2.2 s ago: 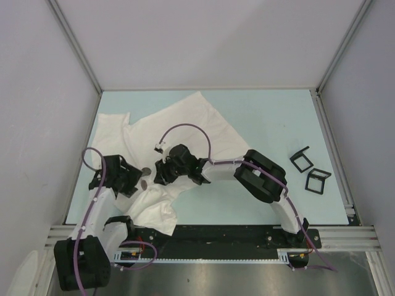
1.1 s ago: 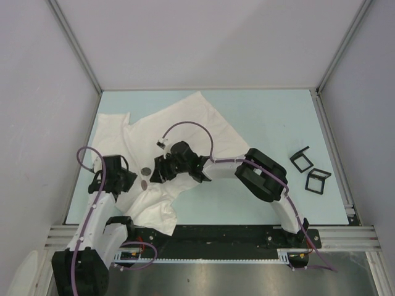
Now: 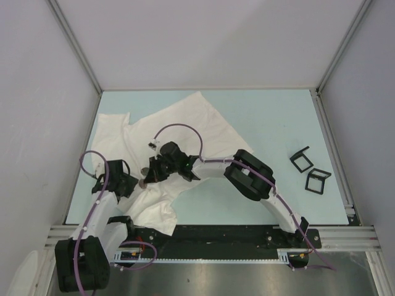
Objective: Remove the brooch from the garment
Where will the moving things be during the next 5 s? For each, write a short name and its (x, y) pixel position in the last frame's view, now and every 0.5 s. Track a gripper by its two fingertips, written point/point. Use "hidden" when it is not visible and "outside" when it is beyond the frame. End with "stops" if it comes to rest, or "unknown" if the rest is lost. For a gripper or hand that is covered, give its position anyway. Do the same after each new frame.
reddish round brooch: (143, 184) (141, 186) (136, 190) (156, 174) hidden hidden hidden hidden hidden hidden (193, 161)
robot's left gripper: (132, 188)/(135, 182) (129, 190)/(134, 182) (120, 184)/(126, 174) (132, 160)/(139, 153) (167, 157)/(174, 151) (181, 169)/(185, 160) (186, 171)/(188, 159) (189, 168)/(190, 159) (189, 165)/(190, 162) (190, 162)/(190, 162) (189, 161)/(189, 161)
robot's right gripper: (146, 181)/(146, 181) (144, 184)/(144, 184) (140, 187)/(140, 187) (160, 171)/(160, 171) (206, 163)/(206, 163) (203, 161)/(203, 161) (198, 161)/(198, 161) (193, 168)/(193, 168) (192, 167)/(192, 167) (193, 175)/(199, 167) (204, 166)/(216, 162)

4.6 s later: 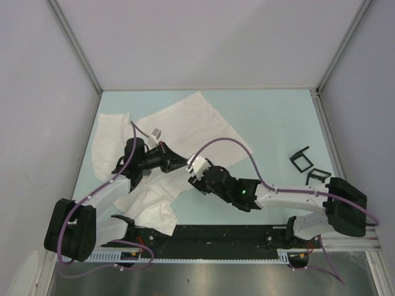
robot's right gripper: (196, 179)/(204, 169) (203, 163)/(214, 160) (197, 160)/(204, 160) (199, 159)/(203, 158) (198, 160)/(200, 159) (197, 161)/(198, 160) (195, 162)/(196, 162) (195, 161)/(195, 160) (194, 159)/(195, 158) (193, 158)/(197, 157) (201, 162)/(204, 161)

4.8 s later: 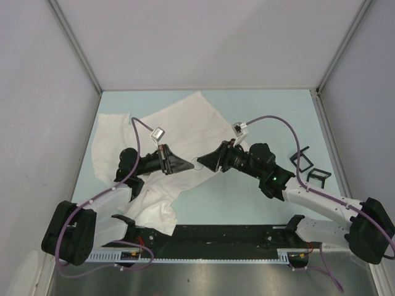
reddish round brooch: (197, 163) (197, 164) (197, 164) (233, 160) hidden hidden hidden hidden hidden hidden hidden
robot's right gripper: (198, 159)/(204, 157) (200, 164)/(202, 163) (199, 165)/(202, 164) (213, 161)/(213, 161) (284, 169)/(284, 169) (313, 186)/(313, 186) (324, 189)/(324, 189) (321, 183)/(321, 183) stops

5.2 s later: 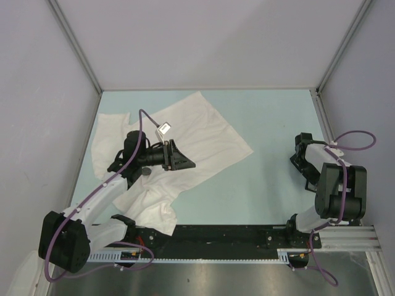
robot's left gripper: (191, 164)/(195, 164) (191, 164)/(195, 164) (189, 167)/(194, 166) (159, 162)/(168, 156) (132, 171)/(141, 160) (143, 168)/(150, 161) (143, 172)/(154, 162) (144, 173)/(155, 164) (150, 165)/(160, 158) (152, 166)/(163, 159) (152, 168)/(160, 163)
robot's right gripper: (318, 185)/(320, 186) (313, 177)/(320, 183) (303, 167)/(316, 176) (243, 154)/(258, 157) (163, 168)/(171, 166) (158, 161)/(159, 160) (177, 160)/(177, 160) (188, 155)/(191, 155) (181, 163)/(187, 162) stops

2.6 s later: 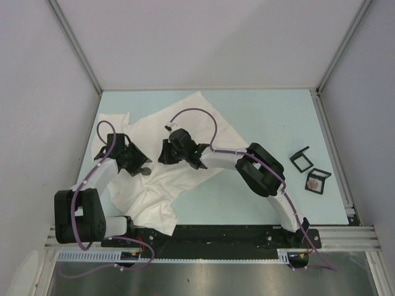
robot's left gripper: (143, 169)/(150, 161) (143, 171)/(154, 161) (146, 172)/(157, 164) (151, 164)/(162, 157) (152, 167)/(163, 160) (152, 168)/(159, 164) (153, 167)/(154, 166) (154, 167)/(154, 167) (151, 173)/(152, 172) (145, 178)/(155, 169) (140, 172)/(146, 165)
robot's right gripper: (160, 160)/(161, 159) (180, 160)/(181, 160) (187, 156)/(191, 156) (181, 163)/(188, 162) (181, 164)/(188, 163) (181, 164)/(188, 163) (173, 168)/(179, 166) (161, 164)/(167, 163) (158, 169)/(163, 168) stops

